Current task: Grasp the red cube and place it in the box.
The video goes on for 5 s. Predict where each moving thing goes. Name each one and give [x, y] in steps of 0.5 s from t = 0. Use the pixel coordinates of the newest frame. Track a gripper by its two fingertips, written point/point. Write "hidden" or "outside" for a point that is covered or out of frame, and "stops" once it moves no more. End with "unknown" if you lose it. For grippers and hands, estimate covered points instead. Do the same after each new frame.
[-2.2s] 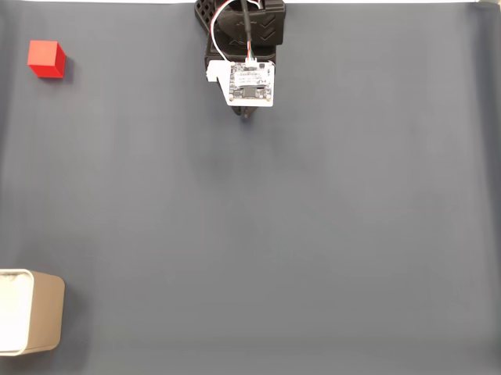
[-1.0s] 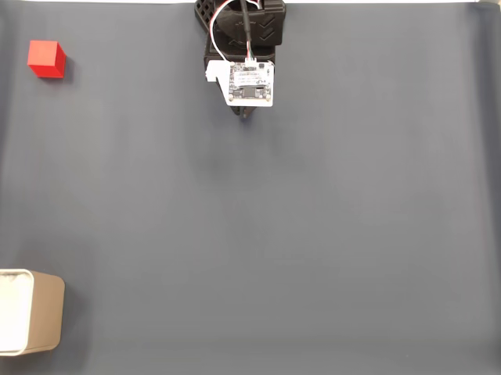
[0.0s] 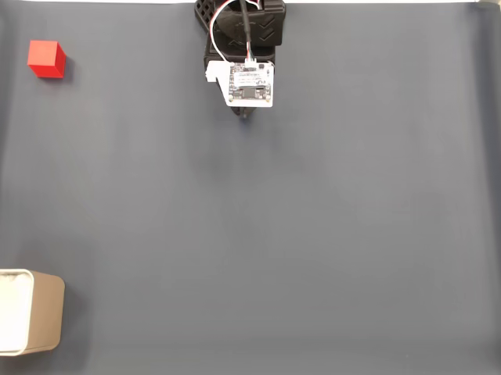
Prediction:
black gripper: [239, 116]/[245, 118] [237, 138]/[245, 140] [236, 143]/[246, 144] [224, 142]/[235, 144] [172, 131]/[181, 134] [95, 84]/[102, 91] [47, 40]/[51, 49] [46, 9]/[46, 21] [49, 0]/[42, 20] [50, 0]/[38, 34] [52, 3]/[39, 52]

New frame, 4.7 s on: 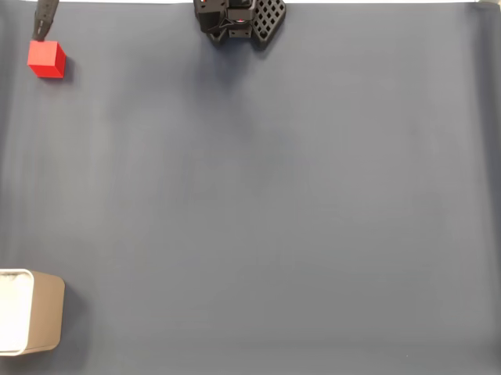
red cube: [47, 59] [47, 59] [47, 59] [47, 59] [47, 59] [45, 62] [45, 66] [45, 71] stops
black gripper: [50, 0]/[38, 41] [53, 5]/[41, 59] [59, 22]/[51, 74] [66, 37]/[60, 86] [64, 44]/[58, 96] [58, 50]/[51, 100] [54, 54]/[43, 104] [49, 59]/[34, 108] [49, 60]/[34, 109] [49, 61]/[35, 107] [49, 61]/[41, 96]

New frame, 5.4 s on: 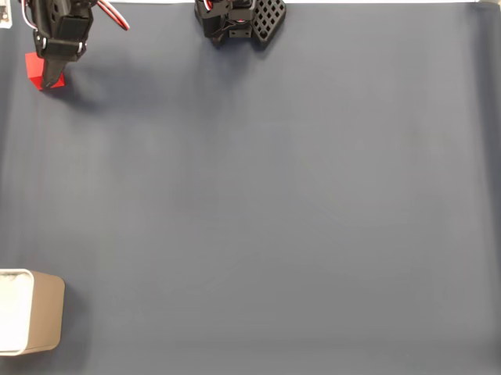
red cube: [45, 71] [49, 70] [50, 81] [37, 130] [18, 198] [5, 237] hidden hidden hidden hidden [8, 314]
black gripper: [49, 61]/[45, 87] [53, 60]/[51, 87] [51, 71]/[54, 100] [34, 118]/[49, 150] [12, 183]/[35, 219] [0, 234]/[16, 270] [0, 266]/[0, 300] [0, 273]/[0, 308] [0, 281]/[0, 315] [0, 281]/[22, 333] [0, 281]/[39, 345]

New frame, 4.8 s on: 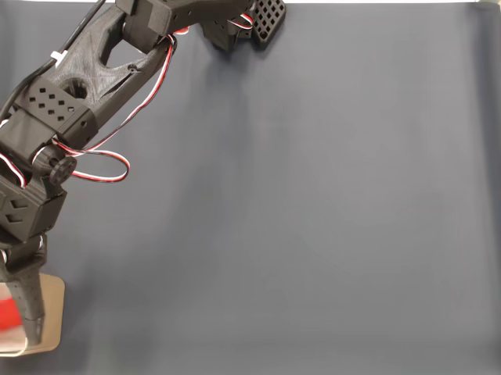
black gripper: [0, 281]/[35, 344] [0, 281]/[44, 346] [0, 281]/[38, 346] [47, 292]/[69, 329] [93, 303]/[100, 312] [161, 248]/[170, 253] [218, 197]/[228, 200] [227, 168]/[236, 171] [234, 143]/[243, 145] [236, 130]/[243, 133] [237, 118]/[243, 120]

